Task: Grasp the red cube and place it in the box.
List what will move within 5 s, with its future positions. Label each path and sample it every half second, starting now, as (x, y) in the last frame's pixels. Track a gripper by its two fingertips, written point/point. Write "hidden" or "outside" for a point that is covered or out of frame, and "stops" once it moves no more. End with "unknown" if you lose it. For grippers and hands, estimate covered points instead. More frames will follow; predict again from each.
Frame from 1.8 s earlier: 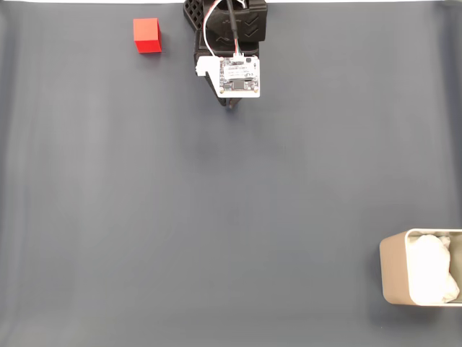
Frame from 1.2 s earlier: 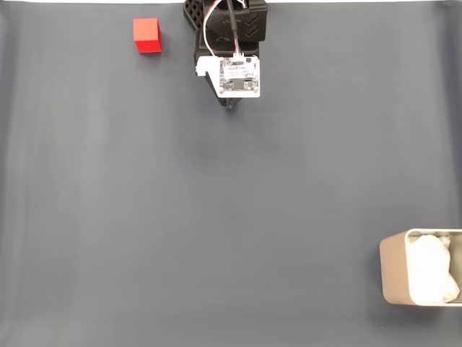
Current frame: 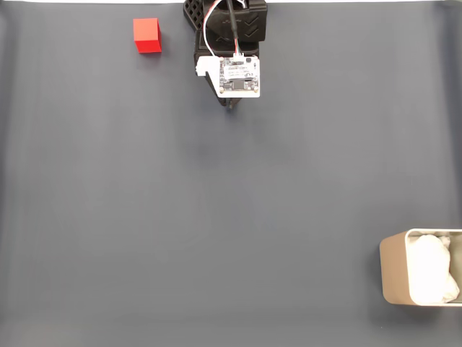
black robot gripper: (224, 105)/(231, 108) (224, 105)/(231, 108) (224, 105)/(231, 108) (224, 113)/(232, 115) (225, 124)/(234, 125) (215, 127)/(225, 129) (191, 121)/(200, 123) (167, 114)/(176, 118) (121, 77)/(127, 83) (70, 32)/(73, 40) outside

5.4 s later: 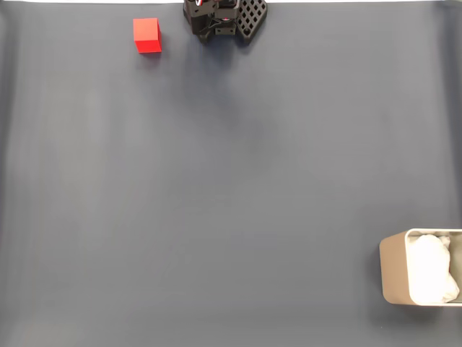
black robot gripper: outside (90, 0)/(89, 4) (107, 0)/(105, 8) (123, 3)/(122, 26) (140, 12)/(139, 48) (147, 18)/(146, 57) (149, 22)/(148, 61) (151, 26)/(150, 66) (151, 28)/(151, 68) (151, 28)/(149, 56) (148, 27)/(146, 48)

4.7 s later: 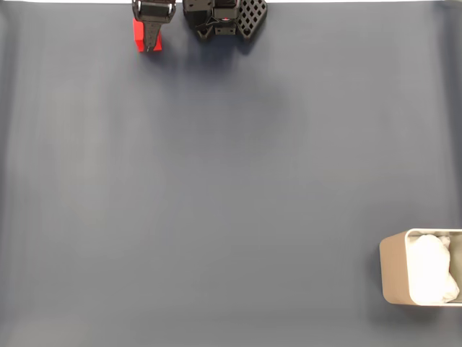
red cube: (147, 34) (145, 30) (144, 29) (123, 48) (102, 67) (140, 101) (217, 145) (293, 189) (369, 225) (414, 241) (448, 249)
black robot gripper: (150, 28)/(149, 51) (147, 26)/(144, 46) (146, 26)/(143, 46) (122, 48)/(126, 67) (98, 69)/(110, 87) (131, 106)/(151, 117) (203, 152)/(230, 152) (275, 198)/(309, 188) (349, 236)/(385, 218) (398, 256)/(430, 231) (431, 265)/(461, 238)

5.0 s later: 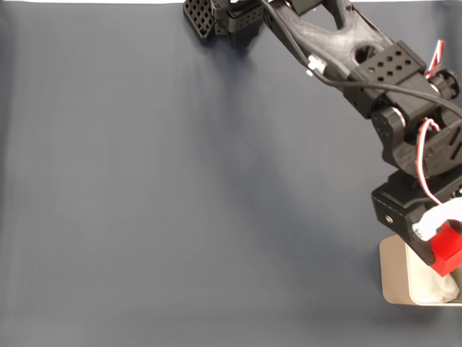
red cube: (448, 249) (456, 262) (453, 266) (454, 265) (435, 271) (419, 275) stops
black robot gripper: (431, 265)/(461, 238) (440, 276)/(461, 250) (436, 279)/(461, 254) (437, 278)/(461, 253) (438, 280)/(461, 247) (439, 280)/(461, 243) (439, 284)/(461, 255) (292, 286)/(304, 280) (239, 180)/(248, 180) (227, 128)/(235, 130) (223, 109)/(230, 112)

